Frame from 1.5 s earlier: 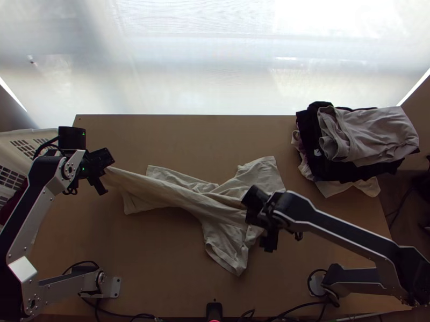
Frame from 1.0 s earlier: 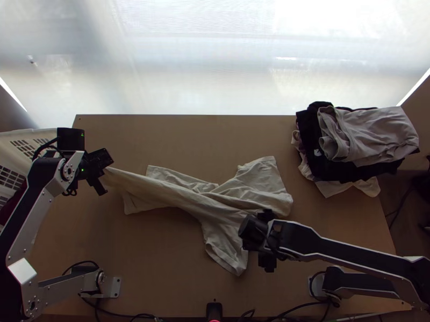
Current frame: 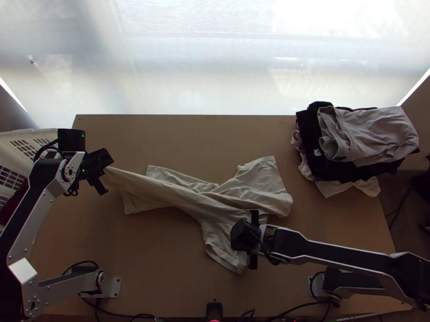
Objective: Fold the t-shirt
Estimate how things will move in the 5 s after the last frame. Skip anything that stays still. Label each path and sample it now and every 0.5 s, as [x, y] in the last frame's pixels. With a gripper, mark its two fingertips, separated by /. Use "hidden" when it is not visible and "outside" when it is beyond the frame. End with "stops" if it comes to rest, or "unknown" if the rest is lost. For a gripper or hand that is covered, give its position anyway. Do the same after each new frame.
cream t-shirt: [219, 201] [215, 198] [210, 195] [209, 198] [213, 228] [202, 233] [189, 208] [182, 195] [176, 181] [173, 167] [161, 161]
robot's left gripper: [101, 168]/[101, 168] [82, 164]/[82, 164] [67, 164]/[67, 164] [54, 191]/[54, 191] [55, 213]/[55, 213] [50, 195]/[50, 195] [47, 177]/[47, 177] [15, 157]/[15, 157] [9, 150]/[9, 150] outside outside
robot's right gripper: [241, 235]/[241, 234] [245, 203]/[245, 203] [270, 192]/[271, 191] [334, 188]/[334, 187] [363, 196]/[363, 195] [379, 179]/[379, 179] [311, 136]/[311, 136] [308, 133]/[308, 133] [321, 128]/[322, 127] [329, 126]/[329, 126] [334, 125]/[335, 125]

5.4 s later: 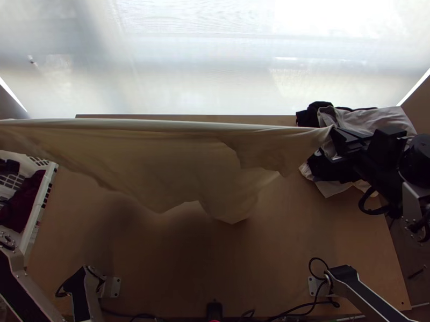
cream t-shirt: [167, 160] [187, 157] [199, 173] [205, 187] [201, 203] [201, 201] [204, 188] [207, 164] [208, 157] [207, 161] [207, 165]
robot's left gripper: outside [21, 113]/[22, 113] [34, 135]/[34, 135] [28, 148]/[28, 148] [52, 167]/[52, 167] [70, 171]/[70, 171] [100, 129]/[100, 129] [122, 93]/[122, 93] [127, 89]/[127, 89] [138, 102]/[138, 102] [141, 112]/[141, 112]
robot's right gripper: [335, 126]/[336, 126] [340, 127]/[340, 127] [349, 146]/[350, 146] [374, 159]/[374, 159] [346, 181]/[346, 181] [325, 184]/[326, 184] [298, 143]/[298, 143] [291, 108]/[291, 108] [288, 98]/[289, 98] [276, 103]/[277, 103] [277, 114]/[277, 114]

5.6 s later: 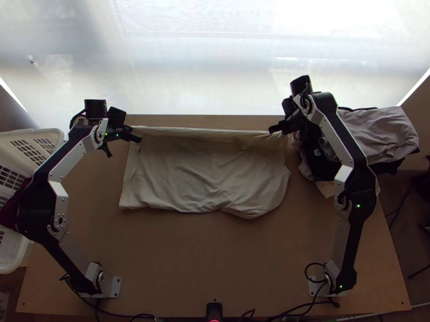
cream t-shirt: [206, 170] [206, 173] [206, 176] [206, 176] [206, 176] [206, 176] [206, 176] [206, 176] [206, 176] [207, 176] [208, 181]
robot's left gripper: [133, 131]/[133, 131] [132, 146]/[132, 146] [132, 158]/[132, 158] [125, 154]/[140, 163] [117, 140]/[134, 151] [131, 174]/[142, 194] [135, 193]/[140, 216] [134, 193]/[138, 215] [132, 191]/[136, 209] [133, 196]/[133, 196] [122, 203]/[122, 203]
robot's right gripper: [283, 132]/[283, 132] [284, 152]/[285, 152] [285, 164]/[285, 164] [277, 170]/[292, 166] [274, 166]/[295, 160] [266, 199]/[285, 185] [258, 219]/[273, 200] [257, 220]/[271, 200] [253, 220]/[262, 206] [256, 213]/[256, 212] [265, 226]/[265, 226]

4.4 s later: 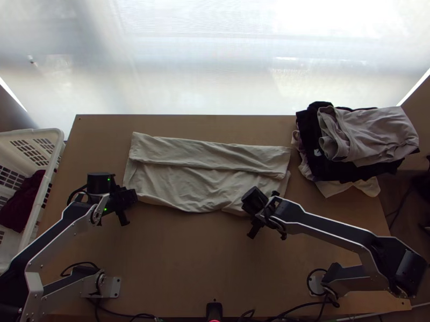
cream t-shirt: [206, 175] [208, 180] [209, 184] [211, 189] [211, 188] stops
robot's left gripper: [133, 196]/[134, 197] [124, 201]/[124, 201] [119, 213]/[119, 213] [126, 184]/[126, 184] [136, 184]/[136, 184] [137, 184]/[137, 185] [130, 170]/[136, 190] [119, 159]/[129, 180] [124, 178]/[130, 201] [122, 182]/[127, 205] [114, 182]/[121, 205]
robot's right gripper: [255, 213]/[255, 212] [264, 223]/[264, 223] [268, 241]/[268, 241] [273, 212]/[273, 212] [267, 198]/[267, 198] [267, 189]/[267, 188] [273, 186]/[283, 173] [261, 205]/[272, 190] [257, 223]/[266, 206] [253, 219]/[260, 206] [253, 201]/[253, 201]

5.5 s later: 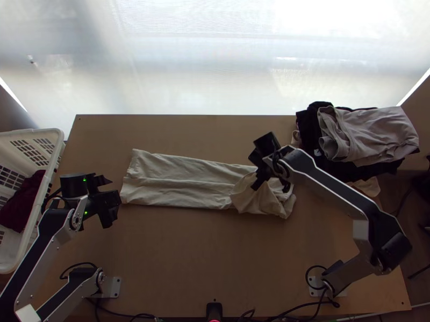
robot's left gripper: [113, 183]/[119, 206] [114, 184]/[120, 207] [116, 179]/[124, 201] [138, 199]/[143, 222] [142, 197]/[146, 220] [145, 194]/[149, 216] [145, 188]/[149, 209] [143, 186]/[147, 206] [146, 194]/[148, 203] [148, 199]/[148, 199] [142, 200]/[142, 200]
robot's right gripper: [262, 168]/[262, 168] [257, 168]/[270, 154] [263, 183]/[280, 164] [259, 212]/[272, 191] [252, 223]/[262, 201] [250, 212]/[261, 192] [250, 201]/[263, 183] [253, 186]/[266, 173] [259, 171]/[260, 170] [254, 175]/[254, 175] [249, 179]/[249, 179]

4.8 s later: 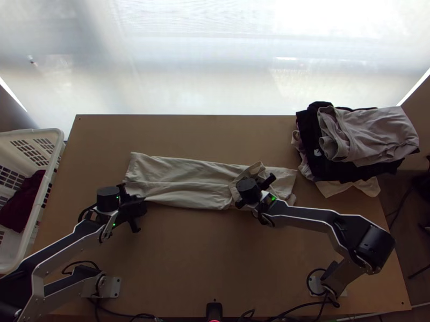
cream t-shirt: [210, 185] [206, 186] [210, 187] [230, 187] [246, 188] [248, 187] [245, 187] [241, 186] stops
robot's left gripper: [146, 201]/[146, 201] [136, 199]/[136, 199] [145, 190]/[145, 190] [197, 177]/[197, 177] [257, 189]/[257, 189] [286, 201]/[286, 201] [288, 194]/[276, 209] [267, 188]/[255, 207] [263, 178]/[255, 202] [215, 153]/[215, 153] [212, 176]/[212, 176]
robot's right gripper: [250, 178]/[250, 178] [248, 180]/[248, 180] [272, 158]/[272, 158] [308, 160]/[308, 160] [339, 168]/[339, 168] [354, 177]/[354, 177] [351, 180]/[351, 180] [347, 180]/[347, 180] [343, 179]/[343, 179] [304, 172]/[304, 172] [251, 160]/[251, 160]

